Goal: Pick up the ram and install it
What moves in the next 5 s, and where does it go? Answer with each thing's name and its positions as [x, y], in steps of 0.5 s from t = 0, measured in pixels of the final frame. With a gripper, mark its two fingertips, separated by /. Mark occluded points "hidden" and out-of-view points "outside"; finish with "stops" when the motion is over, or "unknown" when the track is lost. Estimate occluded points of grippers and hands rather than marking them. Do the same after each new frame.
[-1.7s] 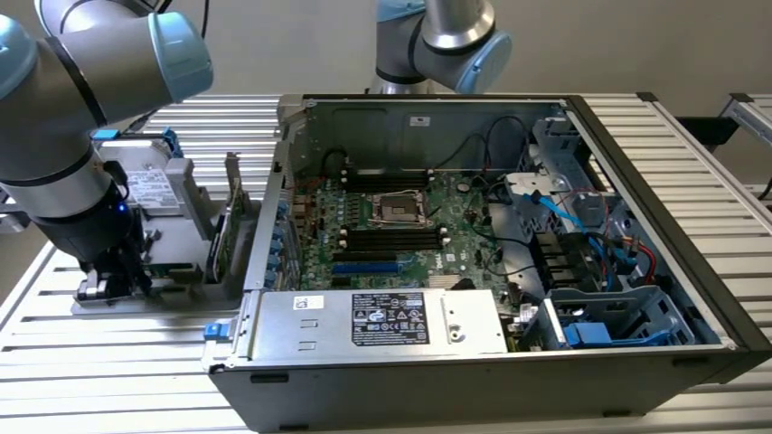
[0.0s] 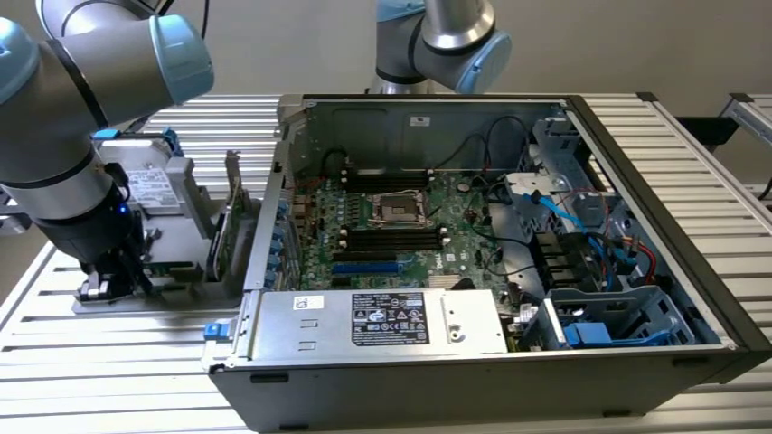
green RAM stick: [137, 292] [137, 292] [137, 292] [136, 291] [134, 289] [130, 285] [125, 280] [117, 273] [107, 261] [98, 248] [98, 234]
gripper: [141, 290]/[140, 293] [141, 290]/[140, 293] [141, 290]/[140, 293] [140, 289]/[139, 291] [137, 286]/[136, 288] [134, 282]/[133, 284] [129, 277]/[128, 279] [121, 268]/[121, 270] [112, 256]/[111, 259] [103, 244]/[102, 247] [96, 231]/[95, 233]

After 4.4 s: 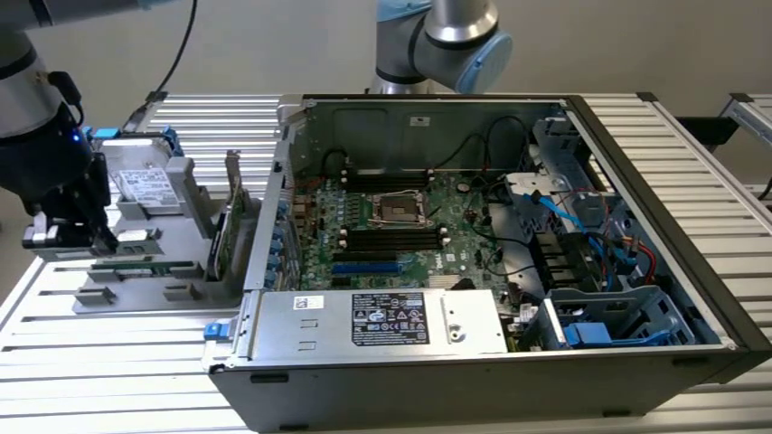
green RAM stick: [98, 251] [98, 237] [98, 223] [99, 210] [99, 196] [114, 188] [138, 183] [163, 179] [187, 176] [209, 173] [232, 171]
gripper: [104, 247]/[103, 249] [97, 233]/[96, 236] [95, 219]/[93, 222] [98, 204]/[97, 206] [108, 191]/[107, 193] [120, 179]/[119, 182] [151, 176]/[150, 179] [176, 174]/[175, 176] [200, 172]/[199, 174] [223, 169]/[223, 172] [247, 167]/[246, 169]

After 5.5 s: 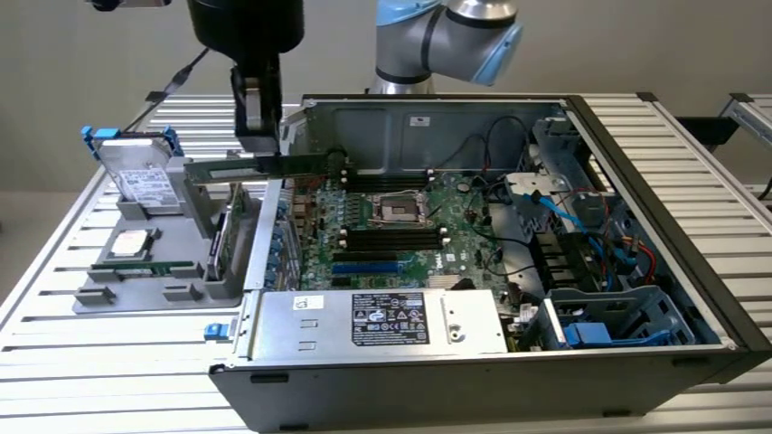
green RAM stick: [256, 169] [280, 168] [305, 167] [329, 167] [348, 169] [362, 174] [376, 179] [387, 182] [391, 182] stops
gripper: [270, 164]/[270, 166] [294, 162]/[294, 164] [317, 161]/[318, 163] [341, 161]/[341, 164] [363, 165]/[364, 167] [380, 170]/[381, 172] [390, 176]/[391, 178] [398, 180]/[398, 182] stops

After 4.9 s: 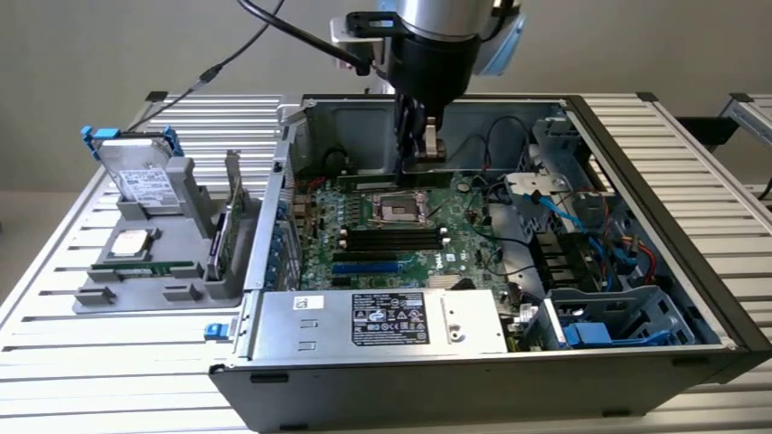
gripper: [404, 179]/[404, 181] [404, 184]/[405, 186] [405, 187]/[405, 190] stops

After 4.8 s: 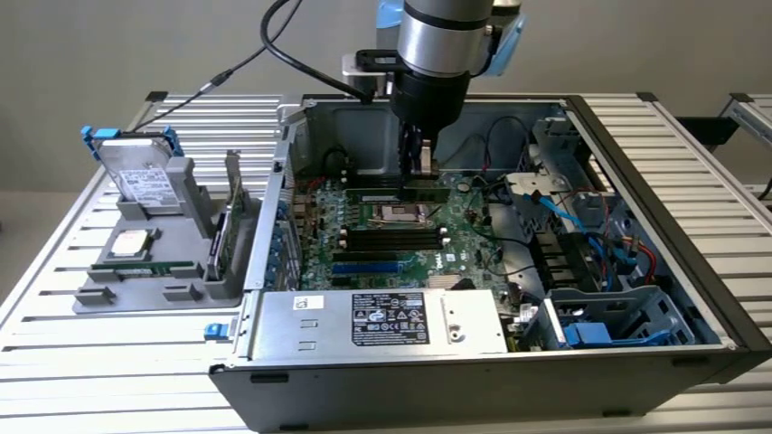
green RAM stick: [397, 195] [397, 198] [397, 201] [396, 206] [395, 210] [394, 215] [393, 220] [392, 225] stops
gripper: [405, 194]/[405, 195] [405, 194]/[405, 195] [404, 198]/[404, 200] [403, 203]/[404, 205] [402, 208]/[403, 210] [401, 213]/[402, 215] [401, 218]/[401, 220] [400, 222]/[400, 224] stops

